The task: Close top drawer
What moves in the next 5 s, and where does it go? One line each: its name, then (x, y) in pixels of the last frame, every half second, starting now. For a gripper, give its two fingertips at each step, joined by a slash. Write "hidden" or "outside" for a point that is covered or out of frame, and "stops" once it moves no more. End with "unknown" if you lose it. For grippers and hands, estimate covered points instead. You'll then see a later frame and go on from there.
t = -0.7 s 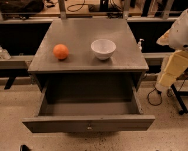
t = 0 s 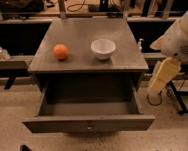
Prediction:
gray top drawer: (89, 105) (89, 105) (89, 105) (89, 105) (89, 105) (89, 105) (89, 105) (89, 105) (89, 105) (89, 104) (89, 100)
robot gripper with yellow fingers: (150, 47)/(151, 93) (135, 62)/(133, 112) (129, 64)/(126, 119) (132, 83)/(132, 134) (134, 96)/(132, 144) (121, 107)/(120, 131) (117, 116)/(116, 125) (116, 123)/(116, 126) (116, 129)/(115, 131) (111, 126)/(111, 129) (108, 122)/(108, 124)

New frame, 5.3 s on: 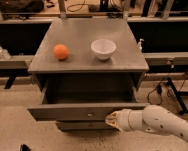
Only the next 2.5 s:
gray top drawer: (89, 98) (89, 94) (89, 90) (89, 86) stops
robot gripper with yellow fingers: (106, 119)/(105, 121) (106, 114)/(105, 116) (103, 109)/(102, 111) (99, 103)/(99, 105) (98, 101)/(98, 103) (98, 100)/(97, 101)

